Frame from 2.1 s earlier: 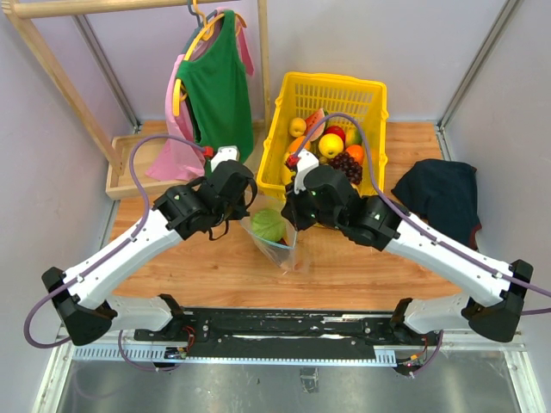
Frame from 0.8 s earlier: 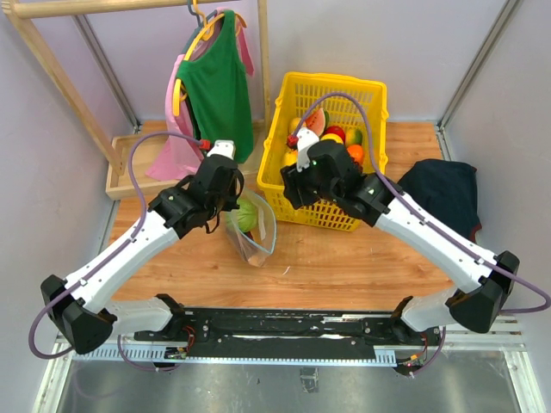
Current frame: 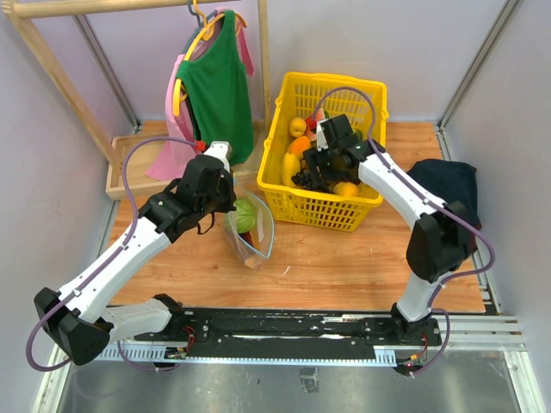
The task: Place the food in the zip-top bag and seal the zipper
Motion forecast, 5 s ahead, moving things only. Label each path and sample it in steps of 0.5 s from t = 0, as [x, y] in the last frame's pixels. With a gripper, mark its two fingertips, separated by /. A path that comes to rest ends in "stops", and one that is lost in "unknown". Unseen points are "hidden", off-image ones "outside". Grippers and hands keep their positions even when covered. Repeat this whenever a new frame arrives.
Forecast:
clear zip-top bag: [250, 228] [250, 228] [250, 228] [249, 228] [247, 227] [244, 226] [244, 223] [243, 222] [242, 221] stops
black grape bunch: [310, 180] [311, 180] [318, 175] [326, 165] [307, 175] [279, 194] [258, 214] [254, 219] [257, 217] [252, 212] [246, 215]
robot's right gripper: [315, 181]/[333, 174] [308, 194]/[324, 187] [317, 187]/[324, 184] [324, 175]/[331, 172] [321, 171]/[328, 167] [281, 207]/[288, 202] [265, 221]/[271, 215] [255, 230]/[261, 225] [256, 222]/[263, 218] [243, 215]/[250, 213] [234, 219]/[241, 217]

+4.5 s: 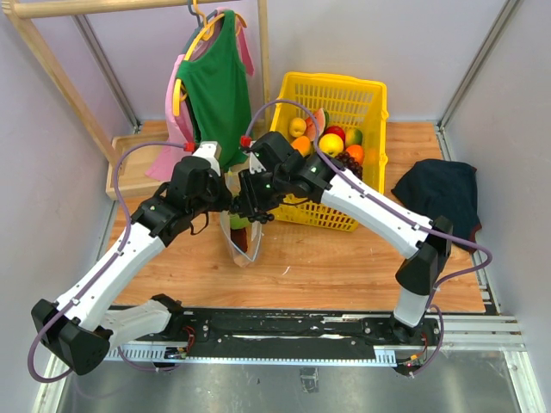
clear zip-top bag: [241, 222] [238, 223] [236, 224] [236, 223] [236, 223] [243, 220] [252, 216] [252, 219] [248, 223] stops
green cabbage: [238, 213] hidden hidden hidden [234, 212] [242, 211] [251, 210] [248, 211] [243, 210] stops
black grape bunch: [251, 212] [246, 215] [240, 219] [238, 229] [235, 239] [246, 237] [259, 233] [256, 233] [248, 236] stops
robot's right gripper: [241, 215]/[248, 212] [233, 219]/[241, 218] [228, 216]/[241, 215] [228, 215]/[242, 212] [243, 208]/[256, 203] [252, 216]/[253, 216] [267, 194]/[267, 194] [268, 197]/[271, 195] [287, 179]/[304, 171] [316, 176]/[339, 169] [311, 200]/[333, 193]

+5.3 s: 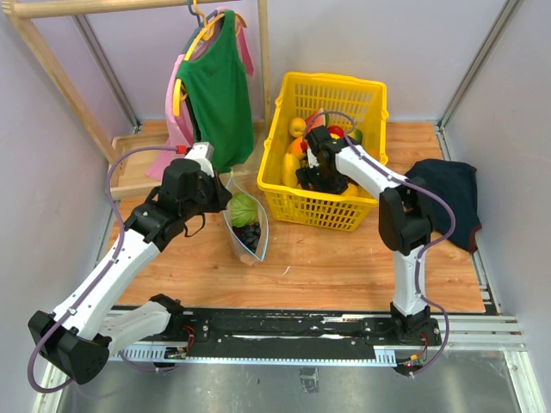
dark red apple: hidden hidden hidden [330, 169] [306, 164] [263, 183] [245, 207] [243, 216] [244, 224] stops
robot's right gripper: [311, 205]/[333, 198] [311, 206]/[333, 199] [313, 197]/[335, 191] [317, 169]/[342, 163] [295, 164]/[319, 150] [254, 201]/[269, 176] [241, 224]/[252, 199] [240, 230]/[250, 207] [239, 231]/[253, 203] [251, 218]/[269, 189] [281, 189]/[305, 165]

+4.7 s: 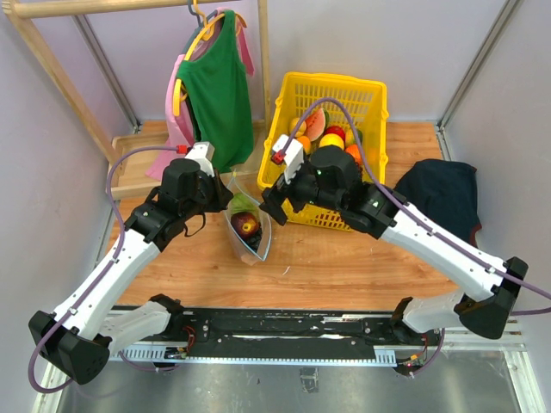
wrinkled yellow fruit: hidden hidden [305, 188] [305, 188] [305, 188] [306, 188] [311, 180] [311, 168] [282, 176] [248, 196] [237, 208]
robot's right gripper: [261, 205]/[282, 176] [299, 180]/[326, 161] [322, 183]/[350, 172] [308, 193]/[328, 185] [293, 196]/[314, 196] [293, 194]/[308, 197] [300, 178]/[316, 179] [304, 162]/[323, 159] [271, 181]/[288, 167] [241, 211]/[253, 193] [231, 226]/[241, 205]

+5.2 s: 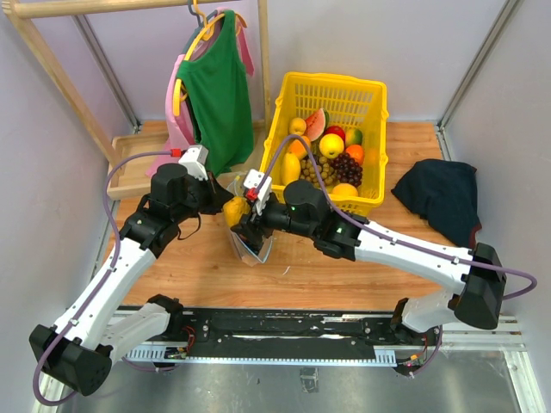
black grape bunch: [253, 239] [253, 237] [253, 235] [253, 233] [254, 232] [255, 232] [258, 231] [262, 230] [261, 231] [265, 229] [266, 228]
wrinkled yellow fruit: [236, 211] [237, 209] [237, 207] [238, 206] [240, 204] [242, 203] [245, 201] [249, 200] [248, 204] stops
robot's right gripper: [232, 227]/[241, 206] [237, 226]/[249, 207] [235, 209]/[251, 193] [227, 211]/[250, 189] [236, 210]/[259, 184] [262, 211]/[281, 197] [273, 215]/[279, 211] [266, 205]/[267, 205] [264, 211]/[265, 210] [280, 201]/[281, 201] [279, 205]/[280, 204]

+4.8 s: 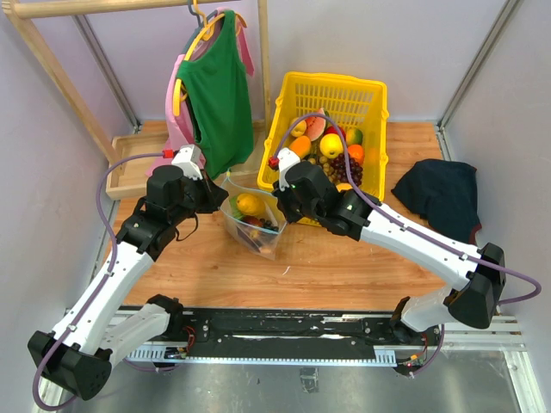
black grape bunch: [267, 227] [263, 230] [259, 234] [257, 236] stops
dark red apple: [252, 224] [249, 226] [245, 228] stops
yellow banana: hidden hidden hidden hidden hidden hidden [312, 184] [313, 173] [297, 172] [260, 188] [242, 198]
robot's right gripper: [279, 205]/[280, 204] [275, 195]/[289, 184] [296, 174]/[312, 164] [288, 198]/[301, 189] [286, 208]/[298, 201] [289, 205]/[295, 202] [294, 188]/[301, 185] [304, 172]/[312, 169] [286, 166]/[294, 163] [247, 180]/[255, 176] [232, 197]/[238, 194]

